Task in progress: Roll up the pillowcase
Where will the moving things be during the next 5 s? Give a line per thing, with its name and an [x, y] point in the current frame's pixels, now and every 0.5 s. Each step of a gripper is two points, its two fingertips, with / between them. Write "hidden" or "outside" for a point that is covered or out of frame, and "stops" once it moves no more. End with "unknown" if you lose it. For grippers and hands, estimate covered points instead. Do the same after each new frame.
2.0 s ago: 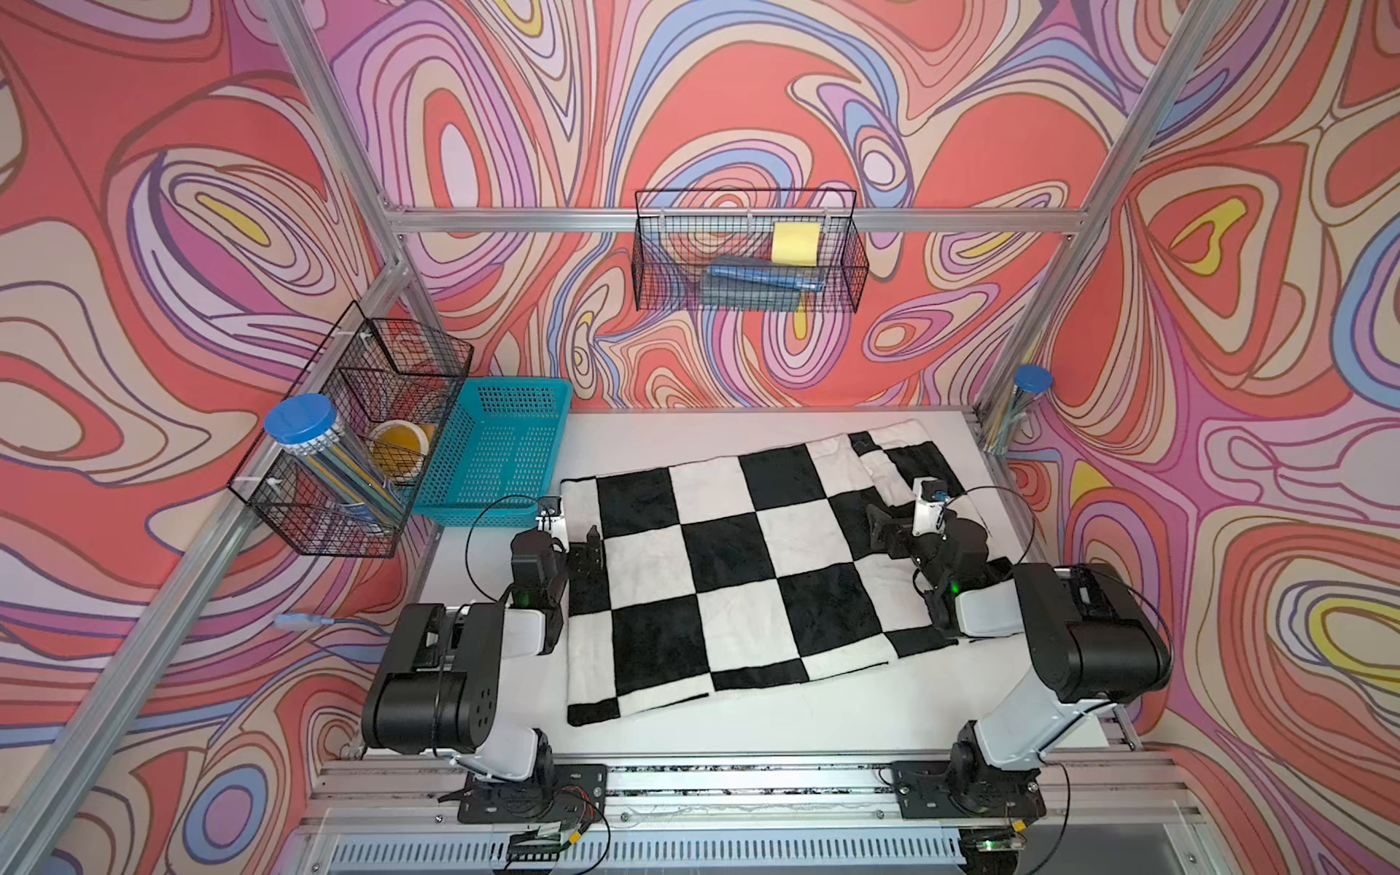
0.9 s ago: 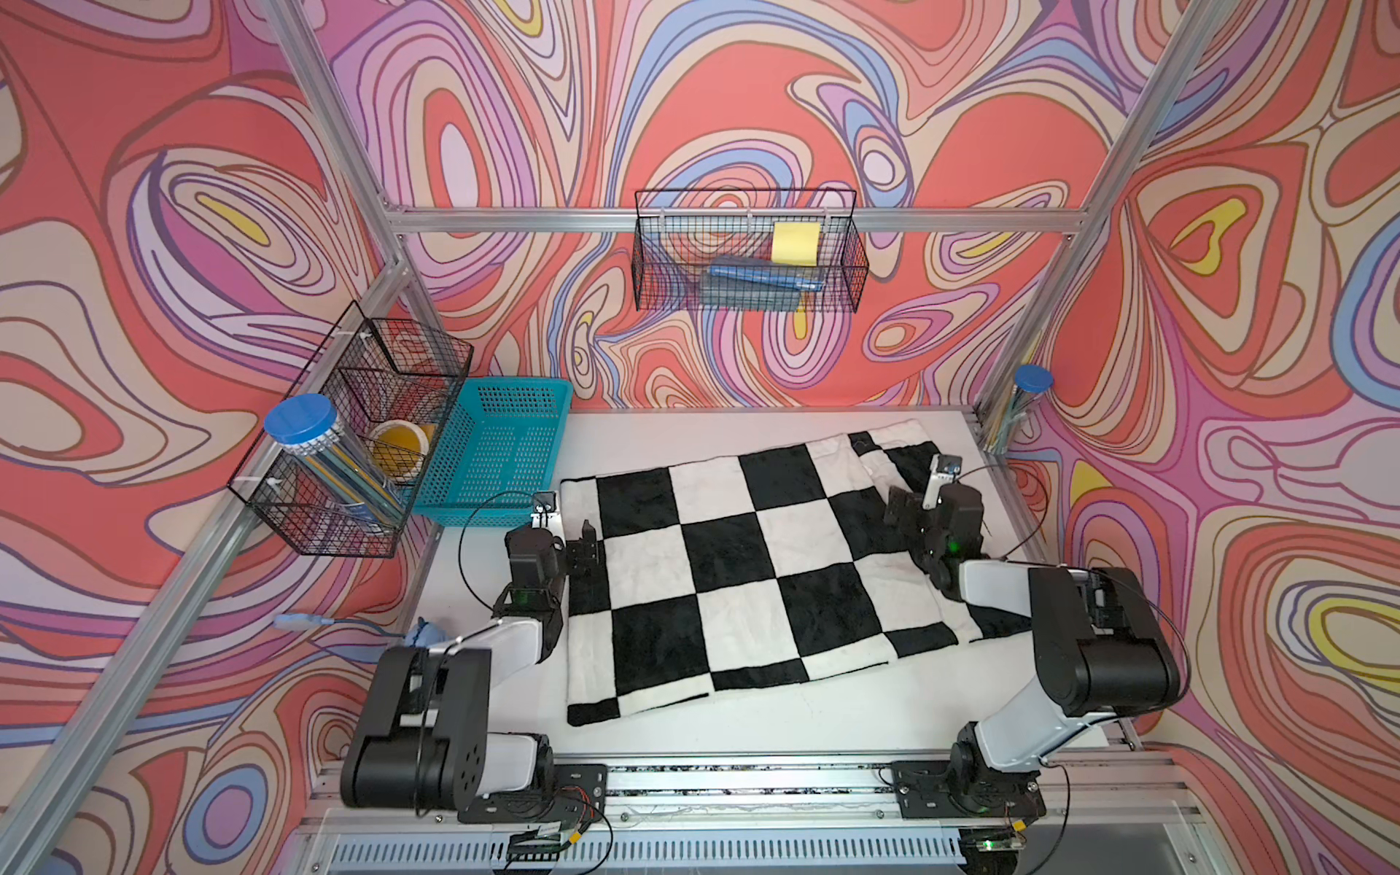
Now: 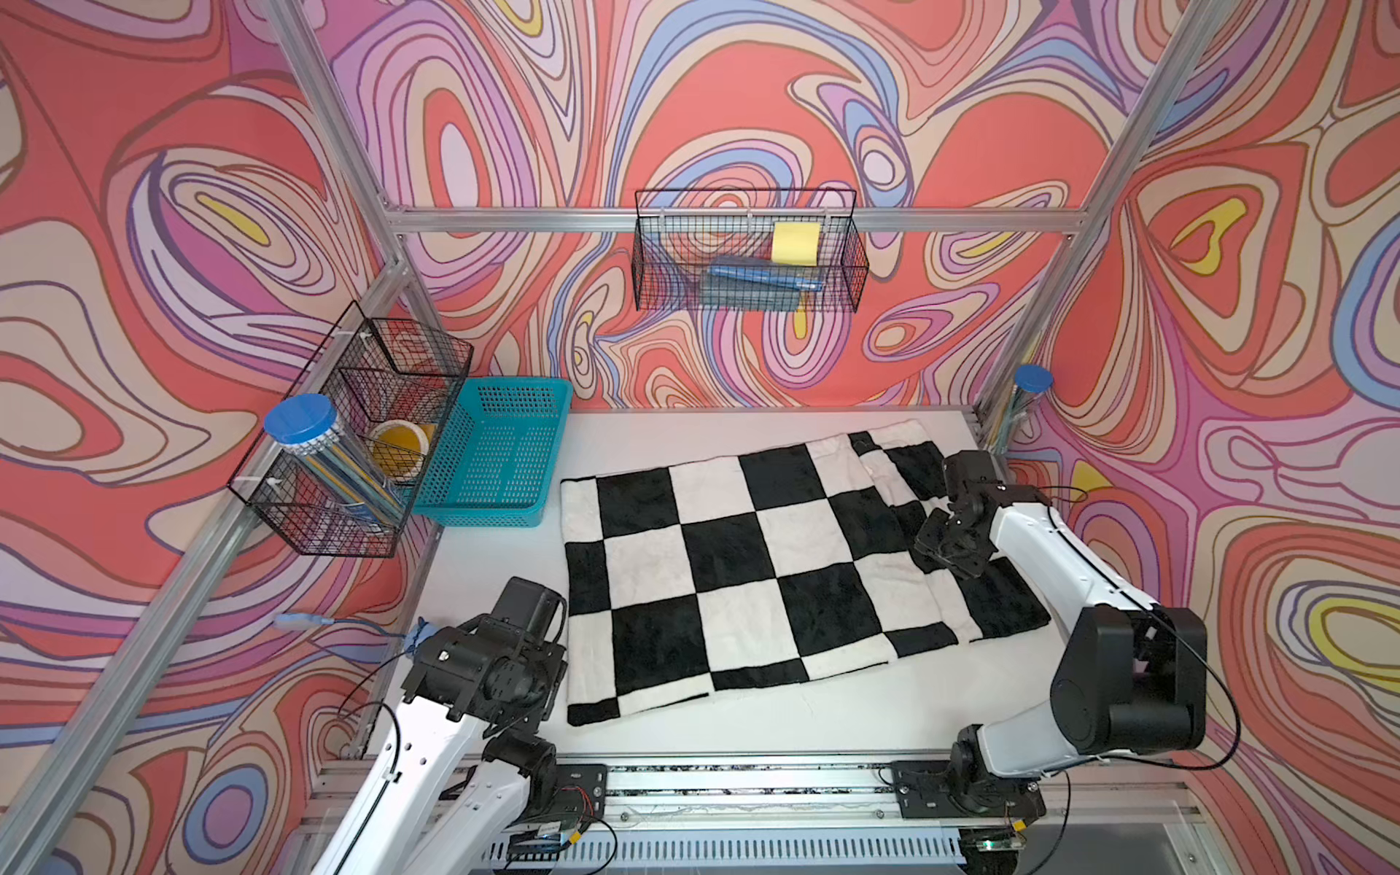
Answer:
black and white checkered pillowcase: [779, 569] [779, 569] [779, 569] [779, 569] [779, 569] [779, 569] [779, 569] [779, 569] [783, 560] [774, 523] [778, 519]
robot's left gripper: [547, 699]/[553, 681] [580, 746]/[599, 703] [582, 734]/[595, 701] [588, 714]/[588, 714] [589, 713]/[589, 713] [589, 713]/[589, 712] [589, 713]/[589, 713] [589, 712]/[589, 712] [601, 642]/[601, 642] [578, 607]/[578, 607] [576, 542]/[576, 542]
robot's right gripper: [925, 549]/[949, 564] [929, 556]/[958, 572] [937, 558]/[968, 574] [978, 549]/[1008, 569] [1031, 595]/[1052, 622] [1019, 623]/[1038, 650] [1020, 616]/[1039, 640] [1030, 626]/[1030, 627] [1021, 590]/[1021, 590] [1015, 518]/[1015, 518] [986, 464]/[986, 464]

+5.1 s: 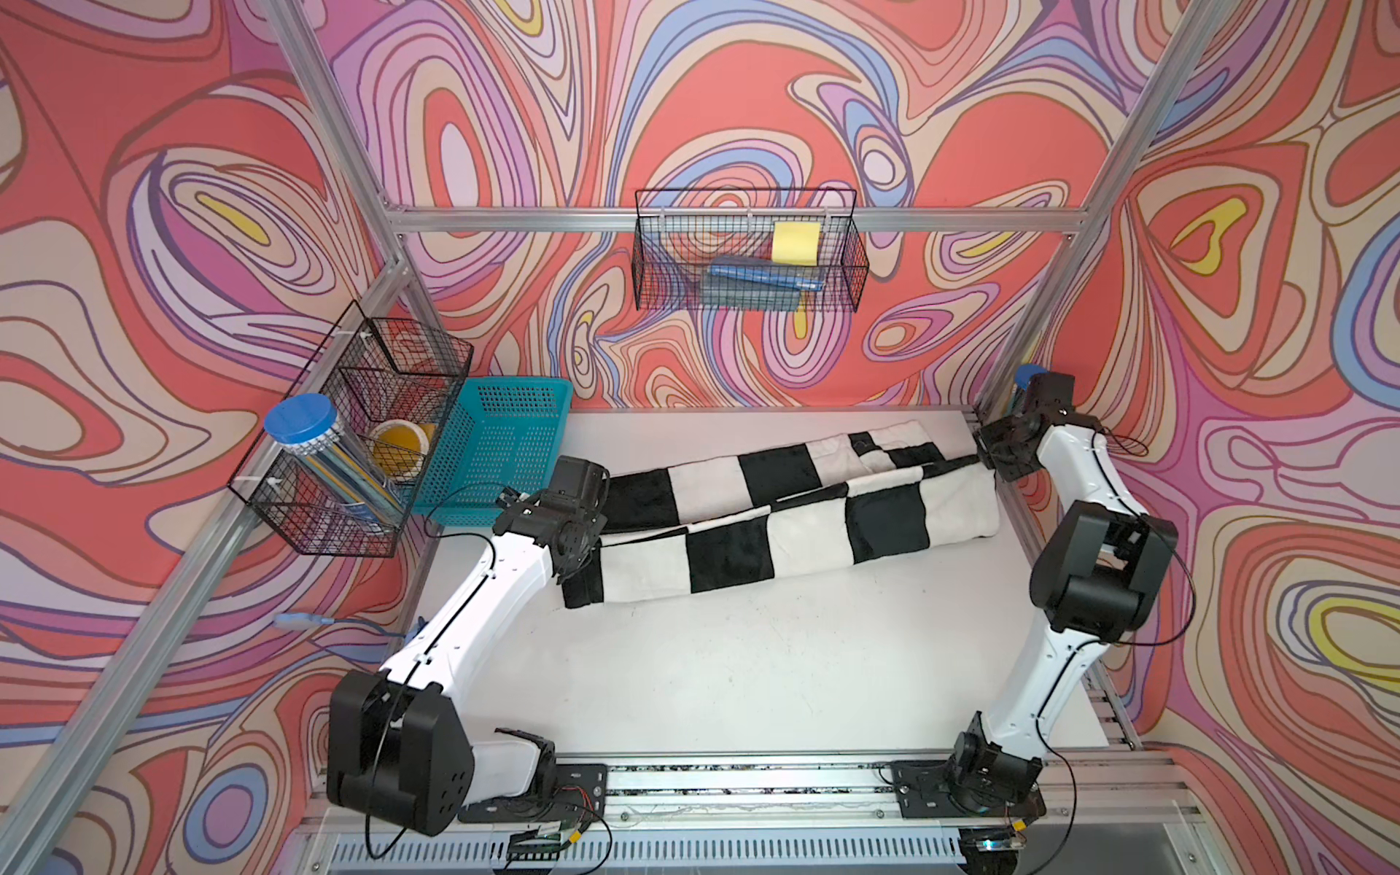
black and white checkered pillowcase: [779, 518] [773, 509] [769, 506] [766, 505] [766, 503] [765, 500] [761, 493] [759, 490] [759, 490] [759, 490] [755, 502]
robot's left gripper: [575, 538]/[575, 538] [571, 521]/[571, 521] [579, 495]/[579, 495] [573, 498]/[573, 498] [575, 488]/[575, 487] [570, 490]/[570, 490] [568, 486]/[568, 486] [565, 494]/[577, 476] [579, 466]/[604, 433] [632, 504]/[632, 504] [630, 543]/[630, 543]
robot's right gripper: [981, 455]/[982, 455] [948, 423]/[948, 423] [936, 418]/[937, 419] [926, 415]/[926, 415] [922, 419]/[922, 419] [920, 418]/[920, 418] [922, 406]/[922, 406] [914, 393]/[916, 415] [914, 388]/[918, 407] [857, 457]/[857, 457] [839, 482]/[839, 483]

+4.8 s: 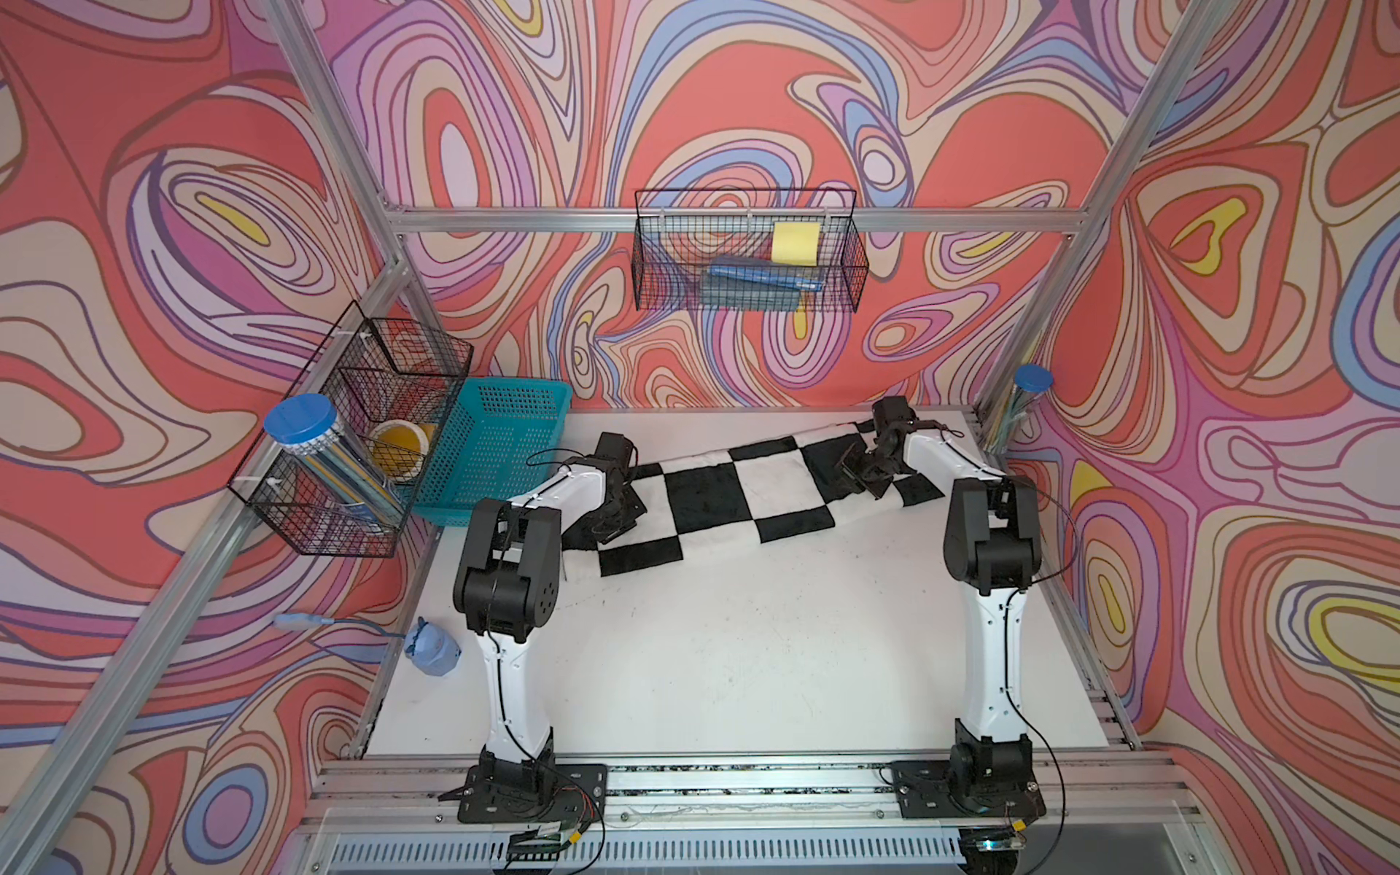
black and white checkered pillowcase: [759, 492] [746, 523] [744, 588] [763, 586] [763, 586] [763, 586] [758, 573] [752, 560] [746, 547] stops
robot's left gripper: [626, 532]/[626, 532] [679, 599]/[679, 599] [762, 677]/[762, 677] [781, 671]/[781, 671] [757, 580]/[761, 578] [740, 546]/[740, 546] [726, 506]/[736, 500] [712, 509]/[737, 493] [664, 608]/[707, 597] [648, 690]/[693, 676] [668, 686]/[702, 672]
robot's right gripper: [839, 485]/[839, 485] [832, 475]/[832, 475] [754, 478]/[754, 478] [780, 463]/[780, 463] [808, 498]/[809, 498] [797, 546]/[797, 546] [777, 523]/[778, 523] [774, 506]/[774, 507] [802, 560]/[825, 568] [818, 661]/[849, 671] [809, 668]/[836, 677]

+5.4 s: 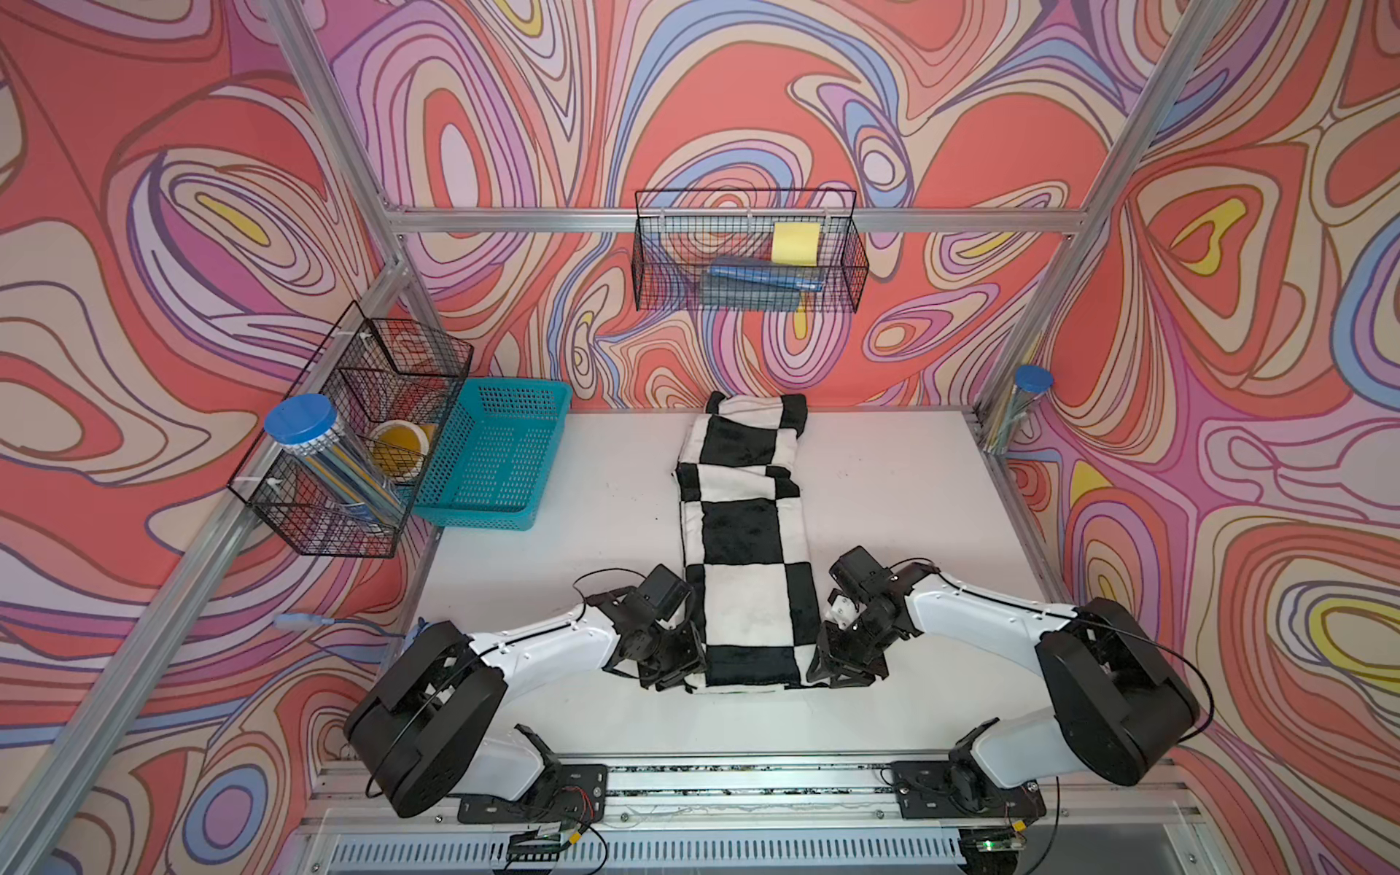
robot's left gripper: [690, 680]/[709, 670] [687, 683]/[692, 680] [695, 663]/[699, 661] [689, 639]/[692, 638] [689, 631]/[691, 630] [681, 626]/[702, 610] [673, 595]/[699, 579] [714, 642]/[714, 642] [718, 625]/[718, 625] [733, 588]/[733, 588] [698, 574]/[698, 574]
robot's right gripper: [811, 679]/[829, 685] [813, 676]/[814, 677] [801, 650]/[802, 651] [798, 649]/[800, 650] [797, 626]/[799, 627] [787, 610]/[803, 620] [778, 589]/[796, 599] [773, 576]/[791, 587] [779, 573]/[799, 584] [798, 584]/[821, 603] [744, 629]/[770, 659]

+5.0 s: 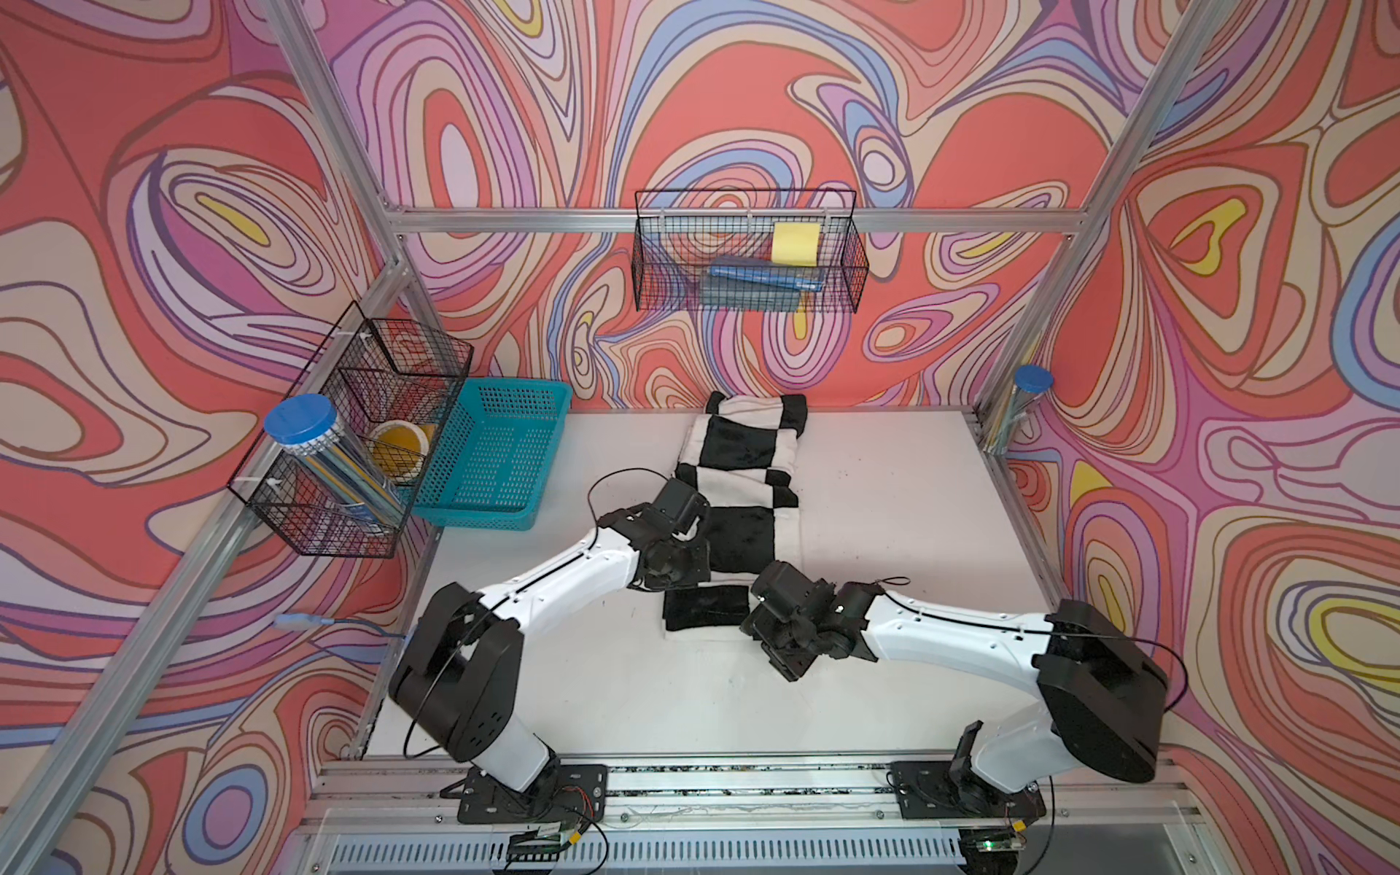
black and white checkered pillowcase: [739, 521] [739, 518] [739, 518] [739, 518] [740, 521] [757, 544] [766, 545] [769, 533] stops
robot's left gripper: [698, 574]/[698, 574] [654, 580]/[654, 580] [655, 581]/[655, 581] [655, 582]/[655, 582] [654, 584]/[654, 584] [662, 604]/[662, 604] [711, 606]/[711, 606] [724, 597]/[724, 597] [739, 593]/[739, 593] [739, 595]/[739, 595] [747, 580]/[747, 580]
robot's right gripper: [744, 629]/[770, 659] [723, 619]/[741, 654] [727, 623]/[745, 655] [731, 620]/[744, 646] [749, 637]/[750, 639] [790, 669]/[791, 671] [812, 653]/[814, 655] [794, 598]/[802, 613] [769, 568]/[779, 584] [768, 559]/[777, 575] [779, 537]/[797, 569]

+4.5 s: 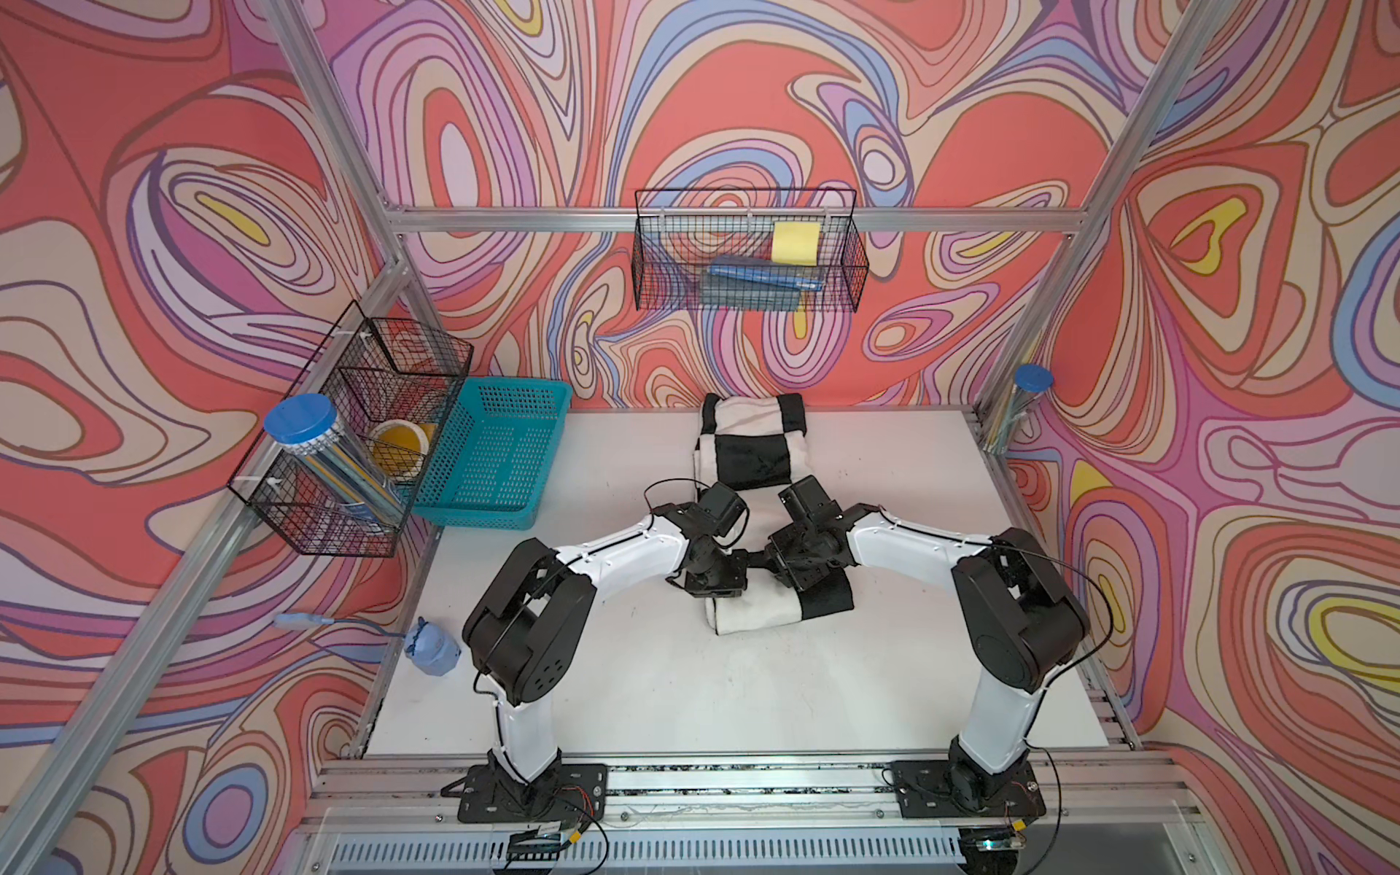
black and white checkered pillowcase: [766, 523] [766, 523] [767, 523] [775, 536] [785, 556] [791, 555] [785, 542] stops
robot's right gripper: [768, 559]/[777, 575] [777, 546]/[795, 579] [767, 594]/[787, 630] [766, 608]/[771, 617] [820, 664]/[822, 667] [810, 649]/[822, 663] [789, 587]/[806, 607] [768, 561]/[785, 581] [773, 549]/[793, 573] [802, 563]/[822, 595] [787, 598]/[806, 633]

